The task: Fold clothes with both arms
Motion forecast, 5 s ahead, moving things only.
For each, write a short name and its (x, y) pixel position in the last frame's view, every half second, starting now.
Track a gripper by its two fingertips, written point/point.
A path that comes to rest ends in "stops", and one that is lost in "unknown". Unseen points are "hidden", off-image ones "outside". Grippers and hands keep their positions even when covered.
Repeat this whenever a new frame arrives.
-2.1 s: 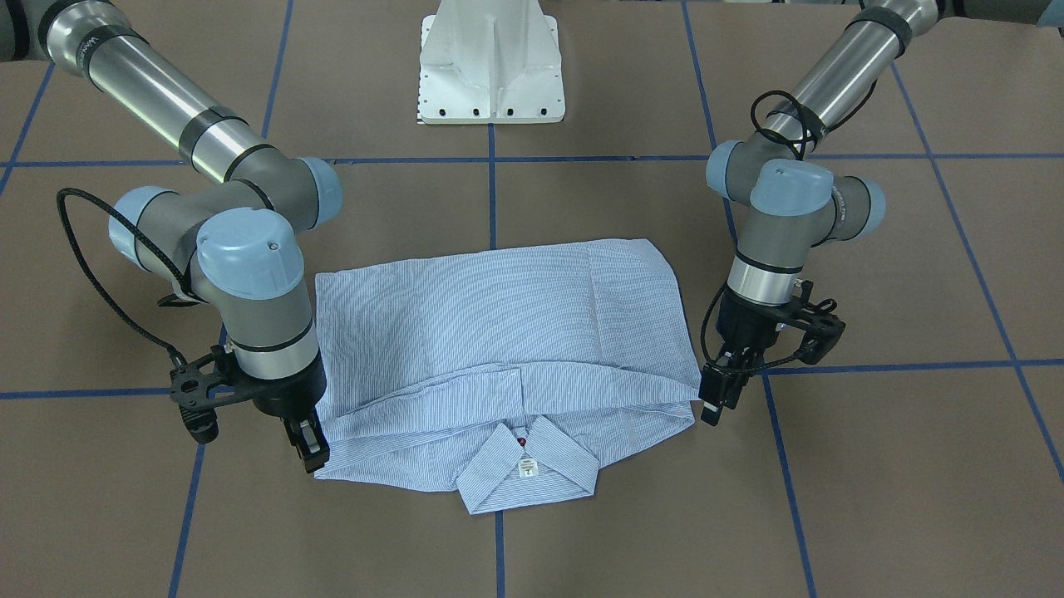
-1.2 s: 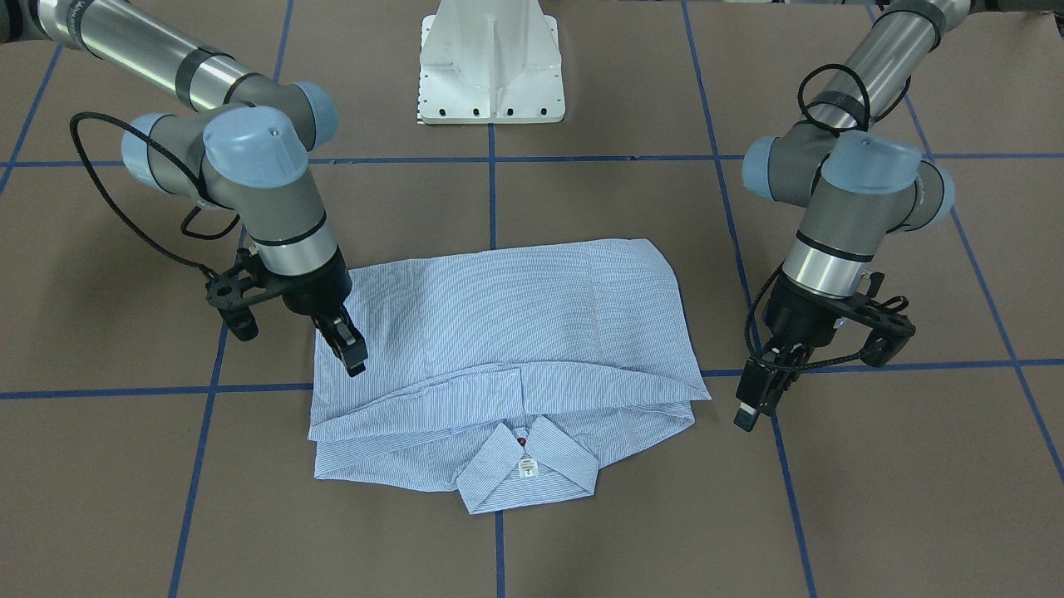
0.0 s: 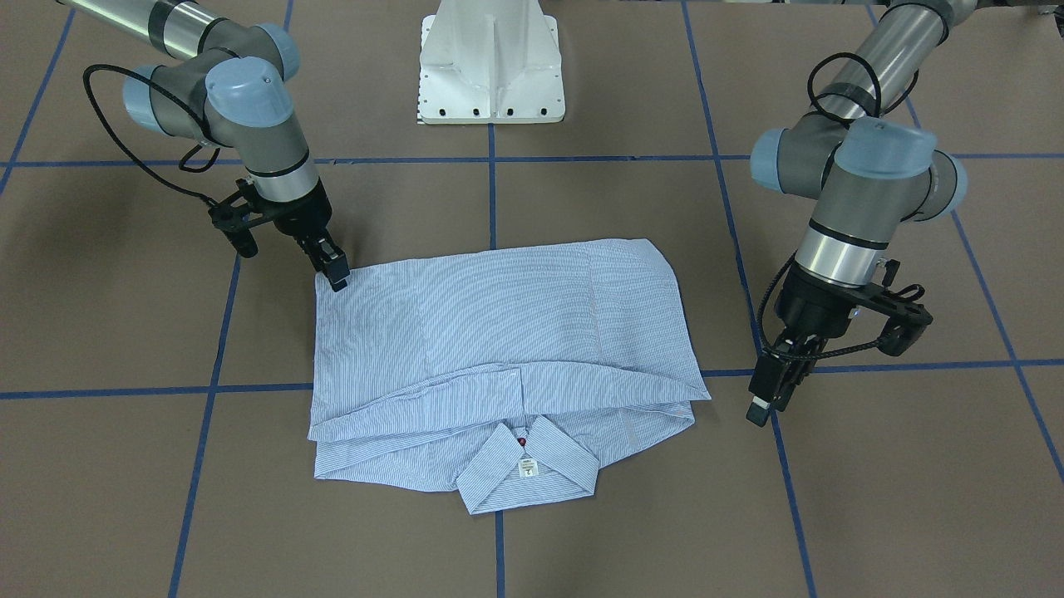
light blue striped shirt: (502, 364) (502, 364) (502, 363) (497, 357) (469, 300) (439, 241) (432, 228) stops
robot's left gripper: (775, 409)/(756, 422) (779, 409)/(761, 423) (781, 408)/(762, 421) (780, 404)/(761, 417) (761, 385)/(742, 395) (711, 342)/(690, 349) (644, 266)/(623, 273) (604, 203)/(583, 215) (592, 186)/(572, 199) stops
robot's right gripper: (341, 289)/(324, 270) (338, 293)/(322, 275) (331, 290)/(325, 284) (323, 267)/(322, 267) (346, 156)/(346, 156) (370, 59)/(363, 55) (384, 92)/(351, 67) (360, 197)/(329, 167) (328, 249)/(294, 218) stops

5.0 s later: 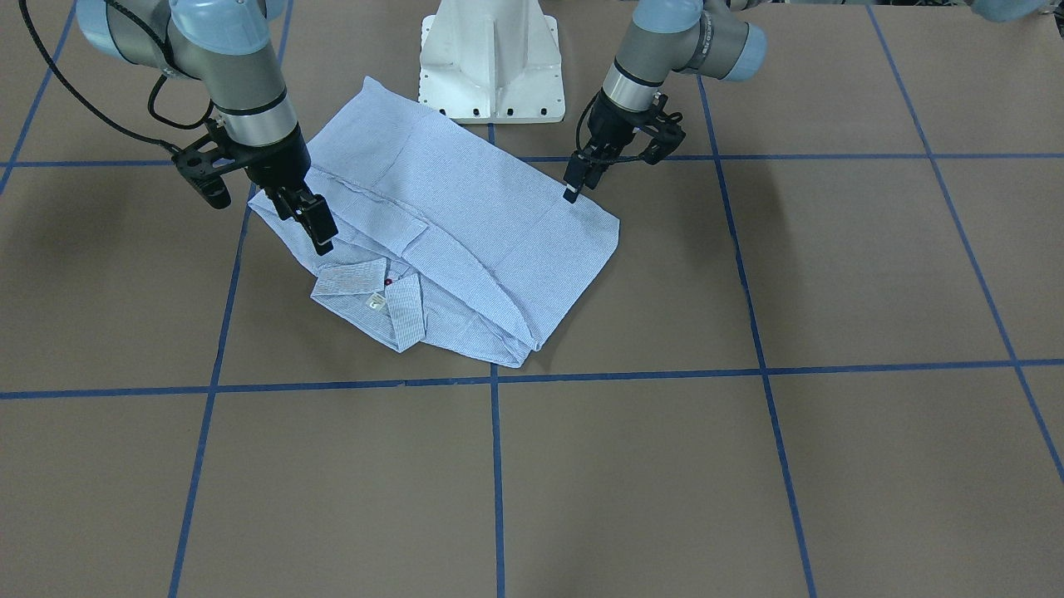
light blue striped shirt: (432, 228) (437, 230) (441, 232) (445, 234) (477, 290) (509, 346) stops
robot's left gripper: (587, 189)/(568, 201) (585, 194)/(566, 207) (580, 202)/(568, 210) (581, 222)/(581, 223) (610, 330)/(610, 330) (613, 447)/(612, 447) (656, 422)/(622, 436) (749, 371)/(716, 378) (776, 361)/(744, 367) (787, 360)/(755, 366) (791, 360)/(758, 366)
robot's right gripper: (325, 252)/(291, 220) (326, 255)/(292, 222) (329, 254)/(294, 221) (331, 253)/(296, 220) (340, 248)/(304, 216) (361, 240)/(325, 210) (430, 248)/(390, 225) (497, 236)/(451, 222) (507, 207)/(453, 206) (505, 197)/(454, 202) (467, 190)/(417, 195)

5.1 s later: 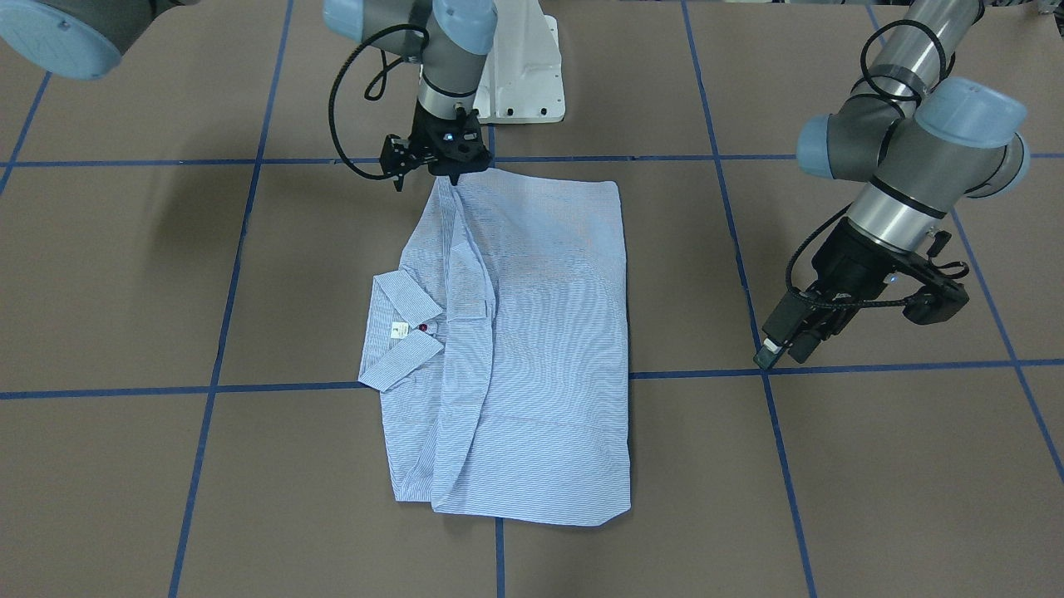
robot's left gripper: (793, 360)/(761, 366) (805, 359)/(774, 365) (811, 357)/(779, 363) (820, 349)/(789, 356) (825, 345)/(794, 351) (825, 345)/(795, 351) (826, 345)/(796, 352) (827, 345)/(797, 352) (831, 346)/(801, 352) (837, 344)/(808, 351) (855, 346)/(825, 352)
robot's right gripper: (451, 183)/(401, 189) (406, 162)/(354, 168) (426, 176)/(373, 181) (473, 225)/(421, 231) (477, 262)/(424, 269) (430, 272)/(375, 282) (373, 266)/(314, 278) (387, 268)/(327, 280) (449, 292)/(389, 303) (435, 337)/(374, 347) (378, 357)/(314, 371)

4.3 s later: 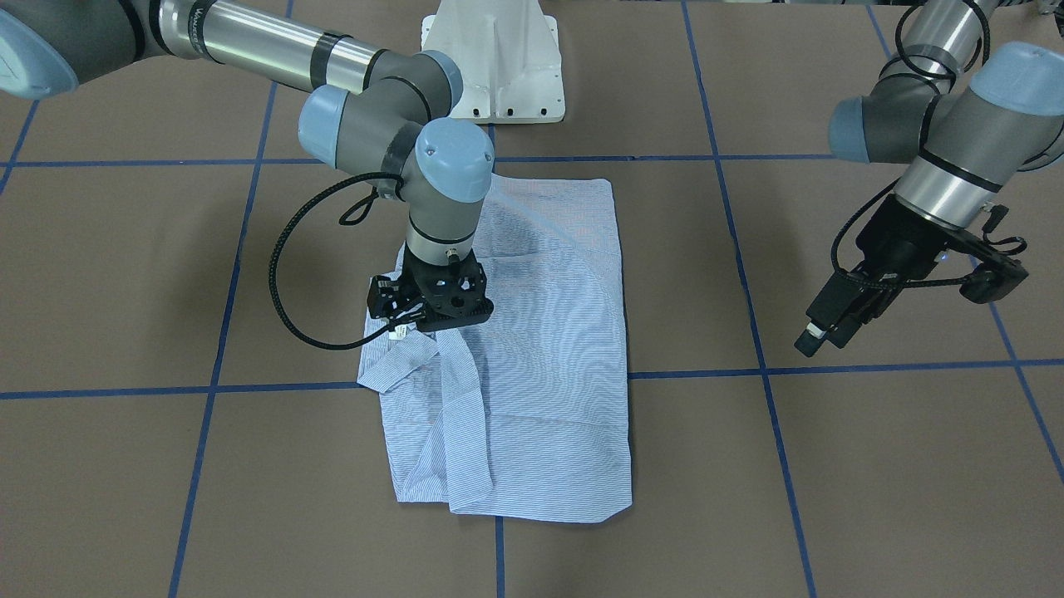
robot's left gripper: (833, 345)/(803, 352) (848, 345)/(818, 351) (858, 347)/(828, 353) stops
robot's right gripper: (453, 316)/(393, 326) (395, 356)/(332, 368) (375, 353)/(309, 366) (404, 347)/(335, 355) (454, 287)/(394, 270) (473, 231)/(436, 204) (472, 202)/(443, 175) (465, 202)/(440, 176) (459, 203)/(435, 177) (452, 202)/(431, 179) (449, 197)/(437, 184)

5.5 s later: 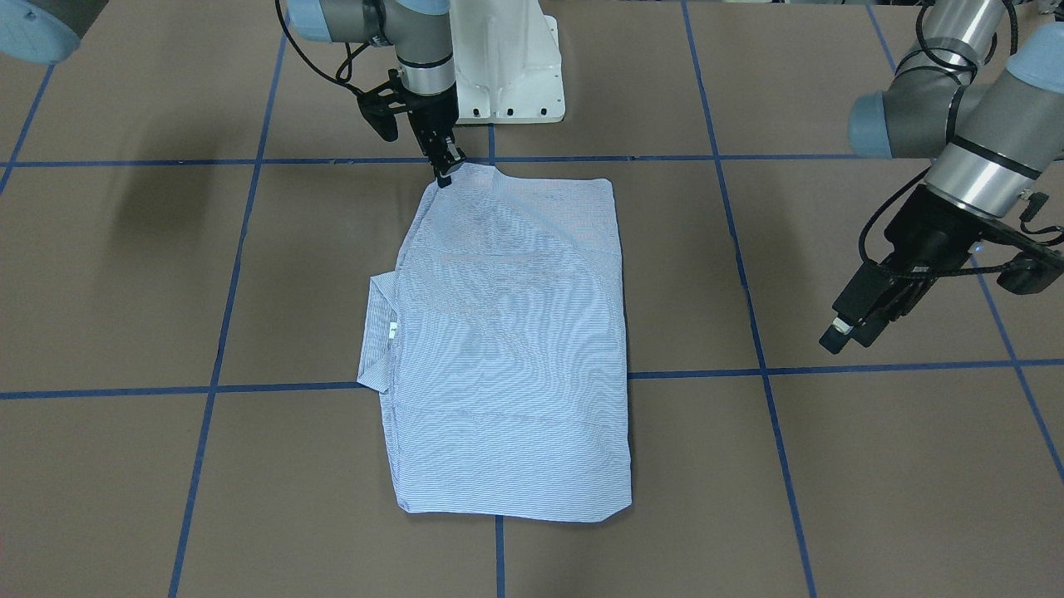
light blue striped shirt: (505, 346) (501, 338) (497, 330) (492, 322) (492, 322) (492, 322) (492, 322) (492, 321) (492, 315) (493, 295) (494, 273)
robot's left gripper: (858, 343)/(828, 348) (790, 271)/(760, 272) (650, 195)/(621, 197) (597, 155)/(571, 162) (591, 161)/(565, 170) (579, 161)/(555, 169) (576, 162)/(555, 170) (574, 163)/(557, 170) (565, 164)/(562, 166) (563, 149)/(562, 149) (575, 93)/(575, 93)
robot's right gripper: (445, 186)/(443, 185) (422, 171)/(421, 170) (414, 167)/(413, 166) (414, 167)/(413, 166) (412, 168)/(411, 167) (411, 168)/(410, 167) (412, 167)/(410, 166) (412, 168)/(410, 166) (411, 168)/(410, 167) (412, 162)/(411, 161) (407, 122)/(406, 121)

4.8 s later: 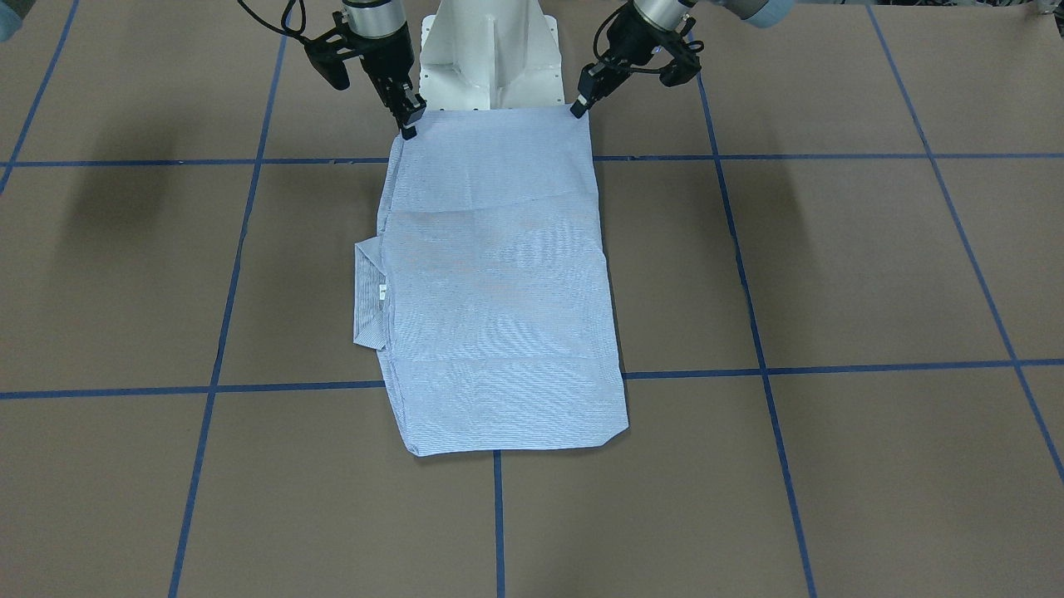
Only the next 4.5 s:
light blue striped shirt: (494, 282) (494, 257) (494, 236) (496, 255) (498, 274) (502, 296) (513, 323) (518, 336) (520, 341) (522, 347)
robot's left gripper: (574, 116)/(574, 116) (566, 58)/(566, 58) (574, 86)/(573, 86) (580, 114)/(580, 114) (582, 167)/(581, 167) (604, 200)/(603, 200) (623, 233)/(623, 233) (614, 229)/(614, 229) (627, 272)/(626, 272) (631, 328)/(630, 329)
robot's right gripper: (410, 138)/(409, 137) (398, 93)/(397, 92) (405, 119)/(403, 118) (402, 172)/(401, 170) (402, 225)/(400, 224) (418, 274)/(417, 272) (440, 322)/(439, 321) (455, 321)/(453, 319) (448, 341)/(446, 339) (455, 383)/(454, 381)

